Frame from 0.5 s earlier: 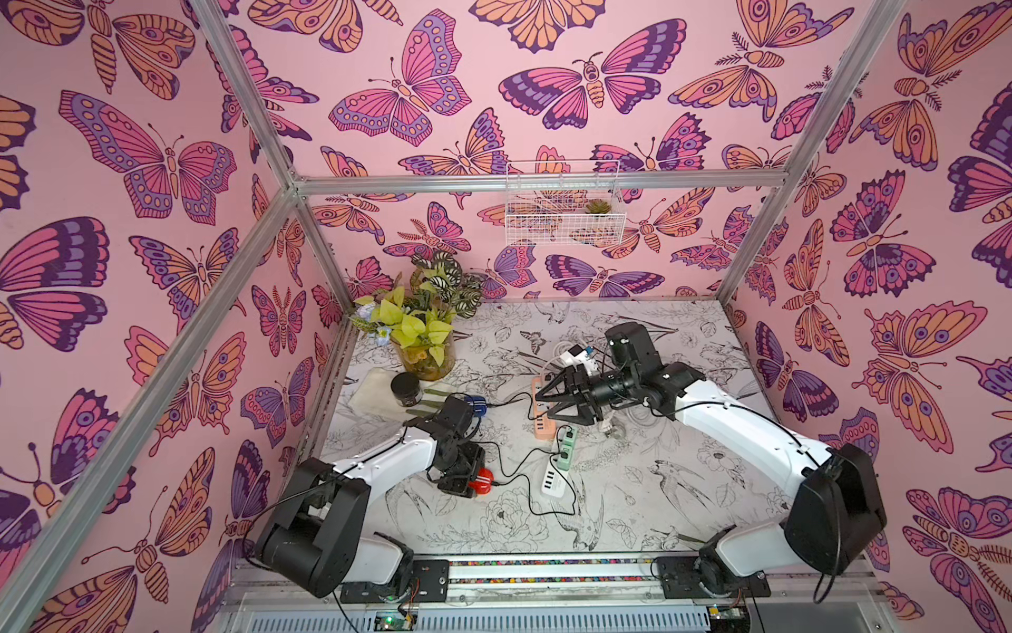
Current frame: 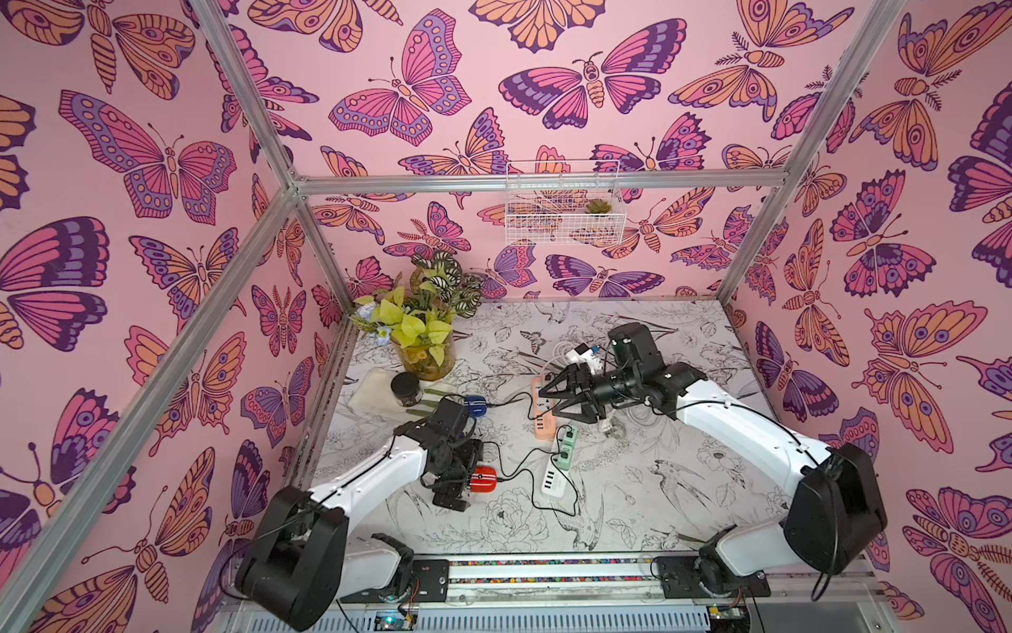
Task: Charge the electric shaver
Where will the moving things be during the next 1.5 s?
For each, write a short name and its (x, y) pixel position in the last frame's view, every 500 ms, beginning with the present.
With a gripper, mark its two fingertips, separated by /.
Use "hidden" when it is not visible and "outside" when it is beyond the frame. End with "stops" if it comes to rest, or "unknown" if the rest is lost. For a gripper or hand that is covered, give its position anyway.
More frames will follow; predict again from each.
robot's left gripper: (468, 504)/(480, 462) (386, 433)/(409, 391) (355, 434)/(394, 414) (372, 403)/(411, 392)
robot's right gripper: (540, 393)/(552, 411) (635, 339)/(671, 360) (679, 404)/(723, 412) (674, 384)/(714, 393)

